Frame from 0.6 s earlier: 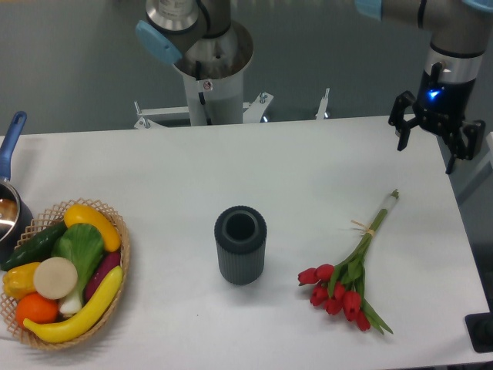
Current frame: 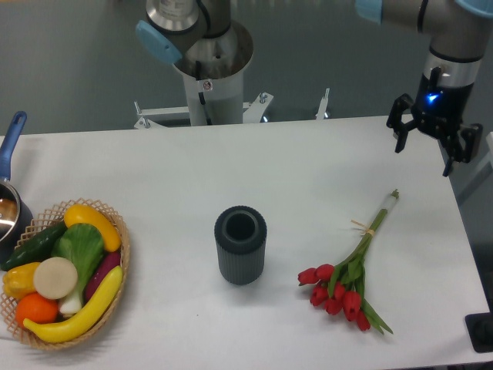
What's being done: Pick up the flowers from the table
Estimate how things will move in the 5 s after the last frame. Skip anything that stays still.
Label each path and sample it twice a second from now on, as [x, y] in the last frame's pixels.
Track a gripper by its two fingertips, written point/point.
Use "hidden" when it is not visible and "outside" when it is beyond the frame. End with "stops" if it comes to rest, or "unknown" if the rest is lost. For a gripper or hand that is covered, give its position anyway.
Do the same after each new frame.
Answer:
bouquet of red tulips: [350, 274] [350, 274] [350, 274] [350, 274] [350, 274] [350, 274] [350, 274] [351, 274] [352, 275] [357, 274] [379, 256]
gripper: [447, 172]/[402, 151] [427, 181]/[385, 159] [401, 218]/[358, 199] [393, 256]/[350, 238] [386, 276]/[344, 257] [377, 276]/[337, 257] [374, 278]/[335, 259] [367, 280]/[333, 263] [362, 278]/[340, 267] [361, 277]/[346, 271] [374, 272]/[360, 266]

